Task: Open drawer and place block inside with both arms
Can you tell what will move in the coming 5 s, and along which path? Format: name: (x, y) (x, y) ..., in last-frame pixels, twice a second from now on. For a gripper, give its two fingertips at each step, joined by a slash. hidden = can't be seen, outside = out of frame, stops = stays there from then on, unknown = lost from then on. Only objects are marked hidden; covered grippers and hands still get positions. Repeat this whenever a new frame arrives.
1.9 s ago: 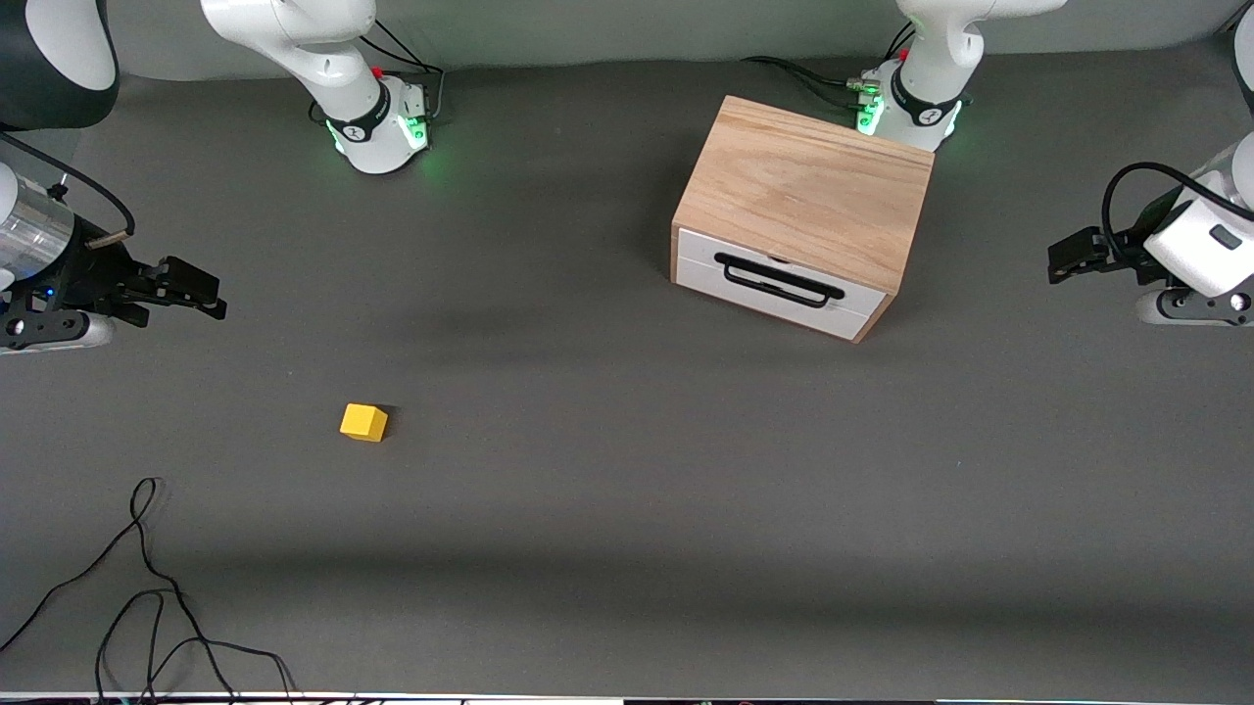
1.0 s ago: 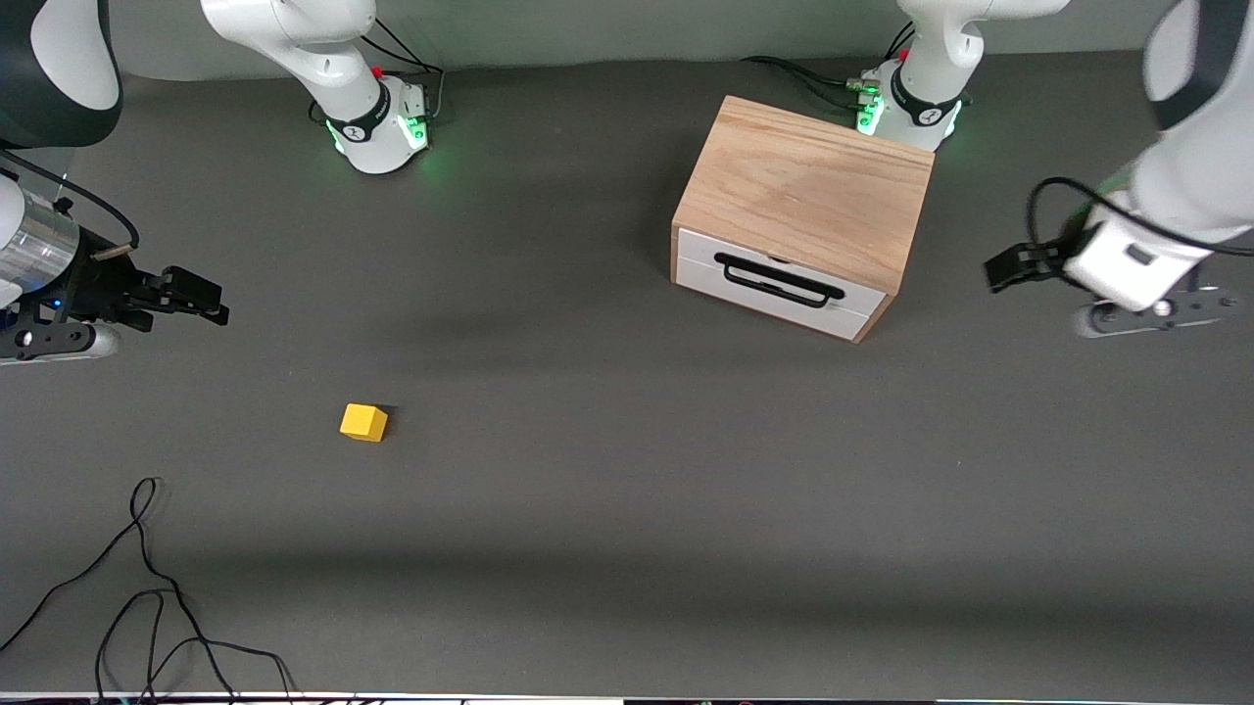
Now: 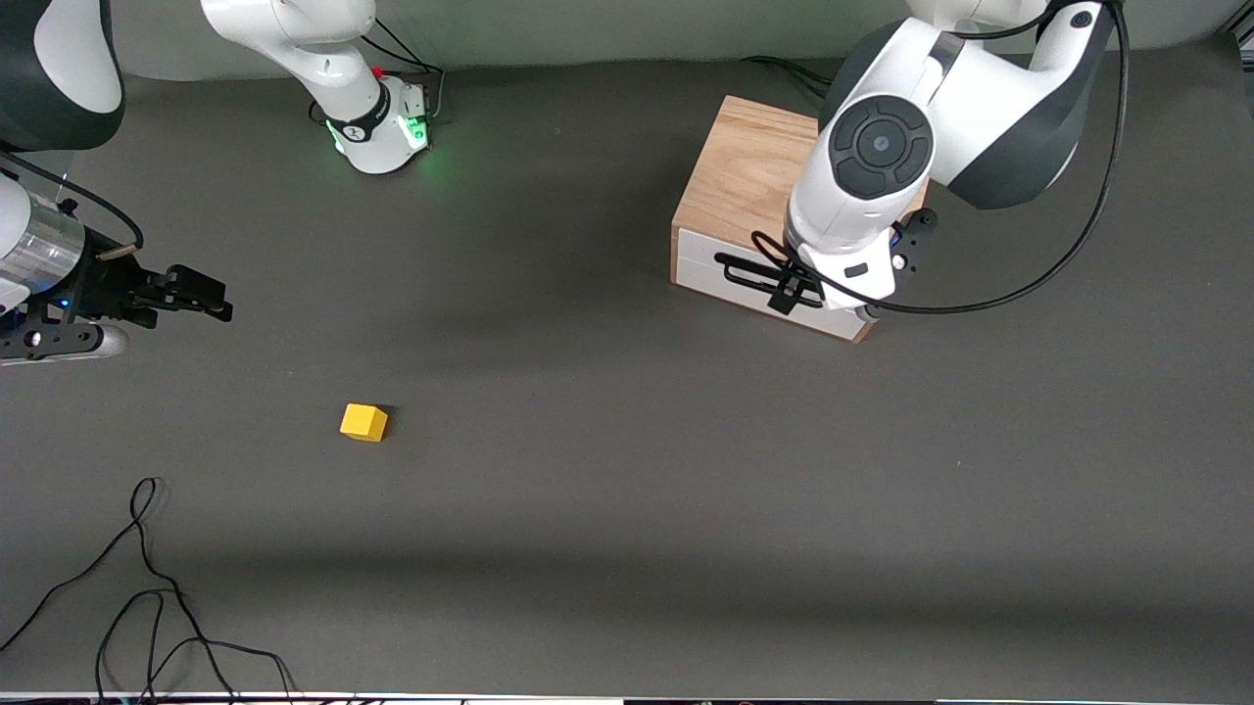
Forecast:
wooden drawer with white front and black handle: (794, 223) (794, 223) (794, 223) (794, 223) (794, 223) (793, 224) (792, 229) (787, 244) (779, 271) (773, 295) (766, 319)
robot's left gripper: (784, 294)/(817, 234) (789, 320)/(816, 261) (779, 345)/(798, 289) (772, 344)/(789, 290) (757, 337)/(774, 286) (762, 340)/(779, 288) (763, 348)/(781, 295) (752, 376)/(770, 323) (744, 401)/(762, 348) (737, 432)/(754, 378) (731, 465)/(747, 410)
robot's right gripper: (158, 320)/(227, 314) (158, 320)/(227, 315) (169, 328)/(237, 323) (178, 348)/(244, 343) (194, 370)/(261, 364) (202, 384)/(268, 378) (237, 406)/(300, 401) (281, 429)/(337, 426) (317, 440)/(369, 438) (326, 434)/(375, 435) (339, 429)/(387, 431)

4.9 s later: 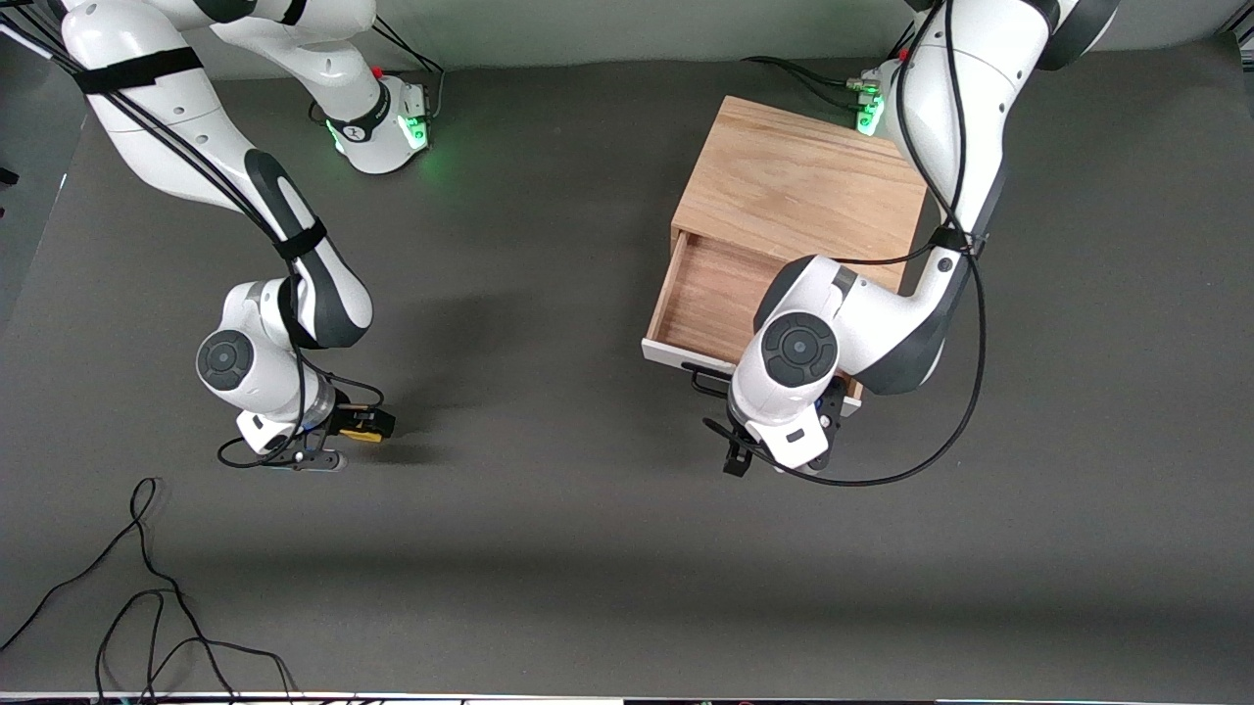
yellow block: (364, 421) (364, 421) (368, 423) (372, 423) (406, 398) (544, 337) (678, 306) (729, 300) (734, 300) stops
robot's left gripper: (733, 457)/(749, 402) (750, 505)/(770, 447) (872, 457)/(918, 401) (999, 376)/(1069, 340) (1047, 322)/(1129, 309) (1054, 294)/(1138, 292) (1054, 293)/(1139, 292) (1072, 290)/(1158, 290) stops
robot's right gripper: (337, 430)/(385, 432) (341, 429)/(389, 431) (355, 432)/(384, 433) (362, 433)/(390, 434) (383, 411)/(417, 416) (526, 336)/(563, 344) (678, 313)/(714, 319) (701, 312)/(735, 319) (712, 309)/(743, 318) (721, 308)/(751, 316) (723, 307)/(754, 315)

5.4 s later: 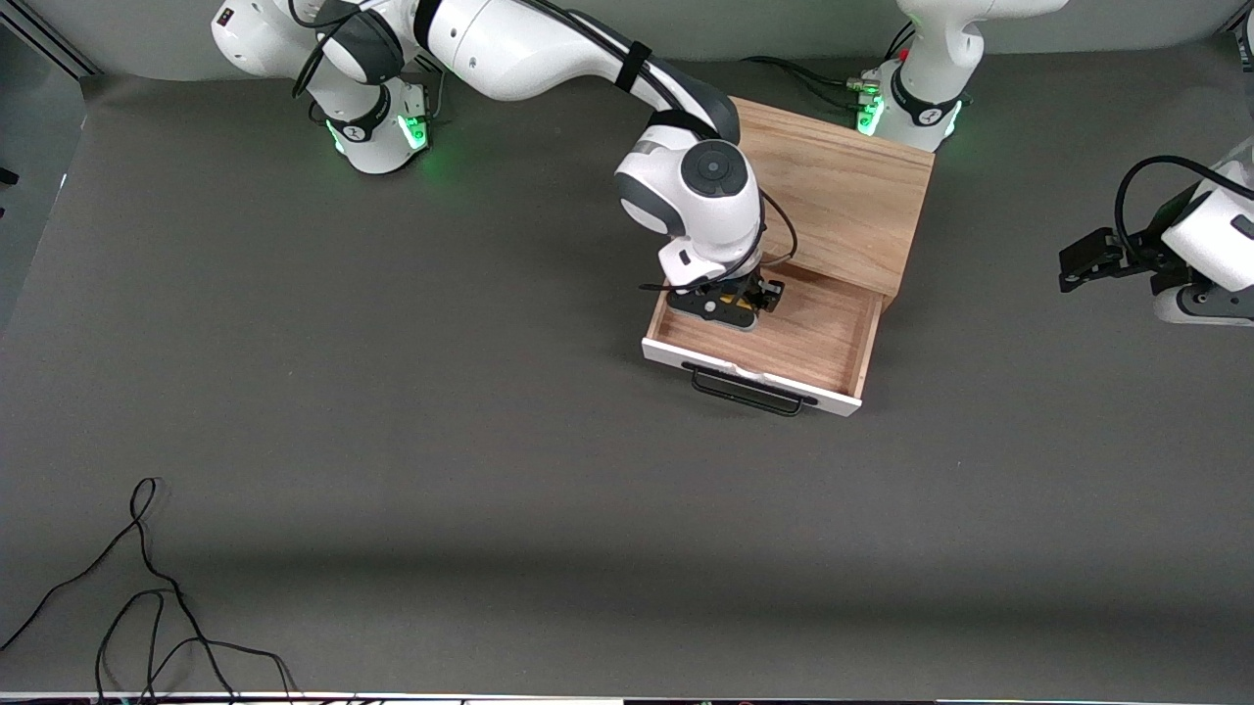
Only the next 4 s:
robot's right gripper: (724, 304)/(755, 313) (718, 307)/(756, 317) (713, 304)/(767, 317) (693, 315)/(750, 333) (541, 350)/(605, 371) (290, 383)/(345, 408) (162, 352)/(223, 364) (156, 332)/(222, 336) (140, 334)/(209, 338)

